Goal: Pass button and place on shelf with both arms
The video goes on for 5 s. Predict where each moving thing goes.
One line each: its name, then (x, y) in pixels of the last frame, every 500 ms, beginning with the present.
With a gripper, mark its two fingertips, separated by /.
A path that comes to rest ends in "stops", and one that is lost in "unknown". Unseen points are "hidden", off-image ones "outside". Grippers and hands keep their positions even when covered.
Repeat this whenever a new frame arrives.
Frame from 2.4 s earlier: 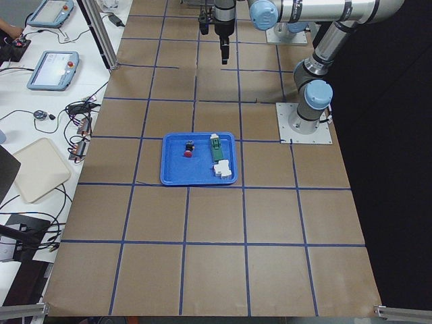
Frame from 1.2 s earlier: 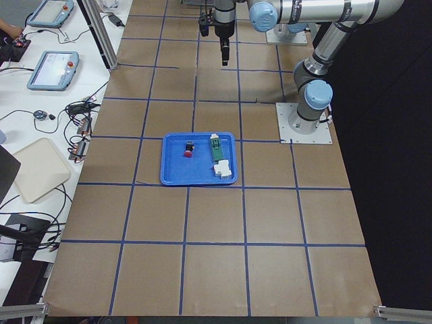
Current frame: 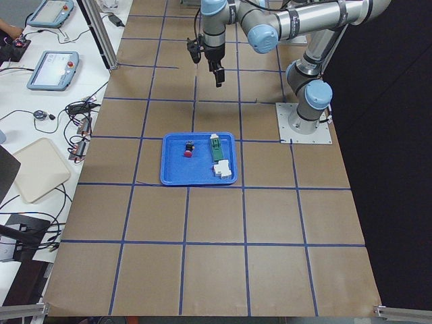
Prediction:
robot's left gripper: (219, 87)/(212, 73) (210, 125)/(198, 111) (199, 142)/(182, 131) (187, 146)/(168, 139) (187, 151)/(168, 148) (191, 152)/(172, 150) (193, 150)/(174, 150) (194, 151)/(176, 151) (194, 151)/(178, 151) (191, 150)/(183, 150) (184, 130)/(176, 131)

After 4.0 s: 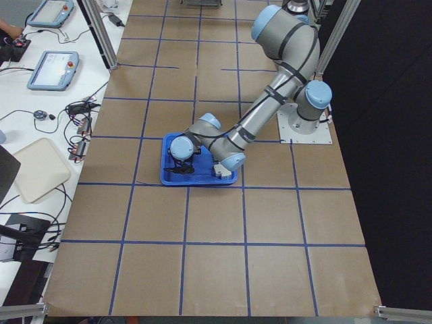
robot's left gripper: (194, 151)/(178, 151) (191, 150)/(183, 150) (183, 128)/(175, 128) (180, 82)/(172, 82) (186, 47)/(179, 47) (192, 30)/(185, 30) (200, 18)/(192, 19) (202, 12)/(195, 13) (204, 8)/(196, 8) (204, 6)/(197, 6) (205, 4)/(197, 5)

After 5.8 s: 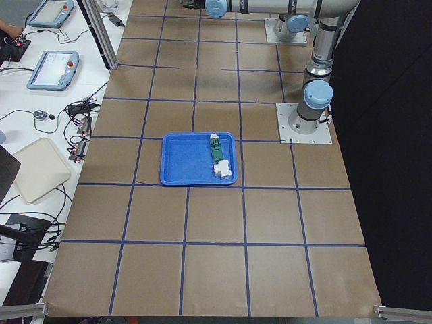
robot's left gripper: (205, 3)/(198, 3) (205, 3)/(198, 4) outside/(195, 0) (200, 5)/(186, 5) (193, 35)/(179, 32) (204, 64)/(189, 53) (211, 65)/(205, 52) (218, 68)/(215, 54) (222, 71)/(222, 57) (222, 68)/(222, 54) (222, 66)/(223, 52)
robot's right gripper: (205, 1)/(197, 1) outside outside outside outside outside outside outside outside outside outside

